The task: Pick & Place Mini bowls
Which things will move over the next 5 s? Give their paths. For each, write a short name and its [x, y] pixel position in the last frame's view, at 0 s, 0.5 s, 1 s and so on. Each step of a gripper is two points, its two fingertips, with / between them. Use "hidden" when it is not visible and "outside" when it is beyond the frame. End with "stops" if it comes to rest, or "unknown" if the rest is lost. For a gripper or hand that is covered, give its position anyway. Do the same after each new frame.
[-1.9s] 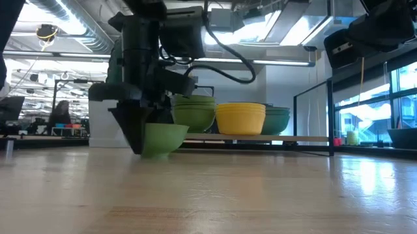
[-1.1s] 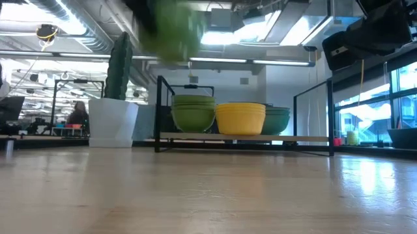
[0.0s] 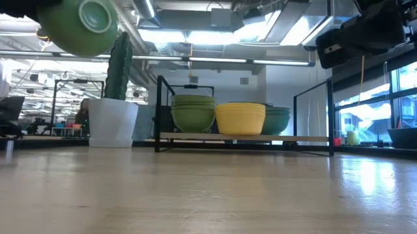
light green mini bowl: [78, 21] [77, 23] [78, 26] [98, 6] [130, 24] [165, 51] [199, 79] [197, 82] [198, 85] [198, 89] [195, 90]
robot's left gripper: [65, 1]/outside [67, 9]/[66, 8] [70, 13]/[68, 12] outside outside [200, 44]/[201, 44] [202, 79]/[202, 79] [201, 83]/[201, 83] [200, 85]/[200, 85] [200, 92]/[200, 92] [198, 92]/[197, 93]
robot's right gripper: [331, 18]/[328, 20] outside [375, 4]/[373, 5] [375, 2]/[372, 4] [375, 3]/[371, 4] [376, 14]/[373, 16] stops

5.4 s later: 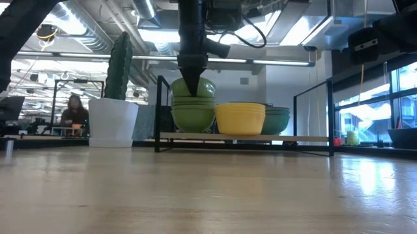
light green mini bowl: [193, 92] [193, 93] [193, 94] [193, 94] [194, 104] [194, 101] stops
robot's left gripper: [193, 90]/[192, 92] [195, 82]/[193, 86] [188, 72]/[187, 75] [189, 76]/[189, 77] [191, 91]/[191, 91] [192, 79]/[192, 79] [189, 72]/[189, 72] [177, 90]/[177, 90] [192, 31]/[192, 31] outside outside
robot's right gripper: [376, 15]/[373, 17] [376, 15]/[373, 17] [377, 16]/[373, 17] [377, 16]/[373, 17] [377, 17]/[373, 19] [377, 20]/[374, 21] [377, 20]/[374, 21] [377, 20]/[374, 21] [377, 20]/[374, 22] [344, 3]/[344, 4] outside

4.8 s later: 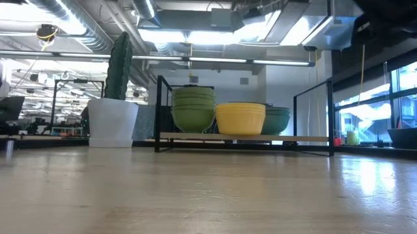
robot's left gripper: outside outside [114, 23]/[114, 23] [100, 13]/[100, 13] [99, 39]/[99, 39] [98, 27]/[97, 27] stops
robot's right gripper: outside [357, 1]/[357, 1] [354, 4]/[354, 4] [355, 5]/[354, 5] [352, 25]/[352, 25] [350, 14]/[350, 14] stops

